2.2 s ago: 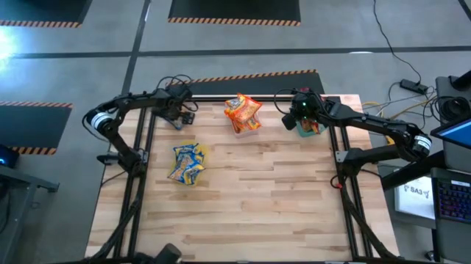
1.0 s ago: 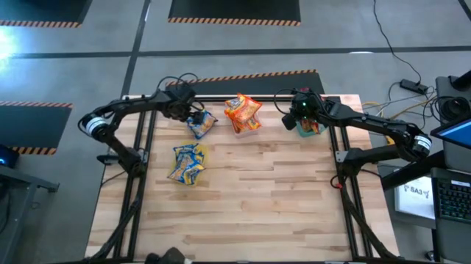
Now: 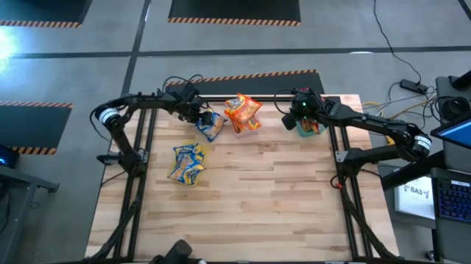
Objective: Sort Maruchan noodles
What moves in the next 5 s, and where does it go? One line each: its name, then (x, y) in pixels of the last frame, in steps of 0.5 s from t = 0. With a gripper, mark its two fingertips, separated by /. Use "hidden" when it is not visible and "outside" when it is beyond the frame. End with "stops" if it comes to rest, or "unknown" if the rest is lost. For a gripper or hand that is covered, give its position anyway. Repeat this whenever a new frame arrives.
blue Maruchan noodle packet: (210, 125) (211, 125) (210, 122) (203, 121) (194, 140) (186, 157) stops
robot's left gripper: (204, 124)/(212, 125) (207, 125)/(211, 126) (208, 121)/(208, 121) (200, 117)/(201, 117) (190, 141)/(190, 141) (182, 156)/(182, 157) (181, 161)/(182, 162) (178, 155)/(186, 160) (166, 135)/(178, 142) (171, 127)/(182, 133) (176, 125)/(185, 131)

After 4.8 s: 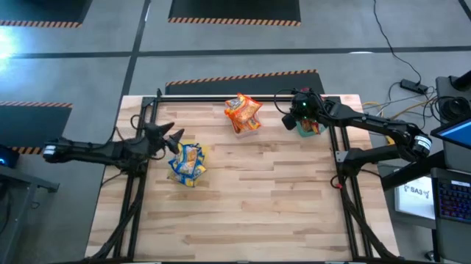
robot's right gripper: (290, 108)/(292, 107) (290, 108)/(292, 107) (290, 108)/(292, 107) (290, 108)/(292, 107) (290, 108)/(292, 107) (291, 99)/(292, 98) (303, 114)/(304, 112) (314, 116)/(315, 114) (312, 116)/(312, 115) stops

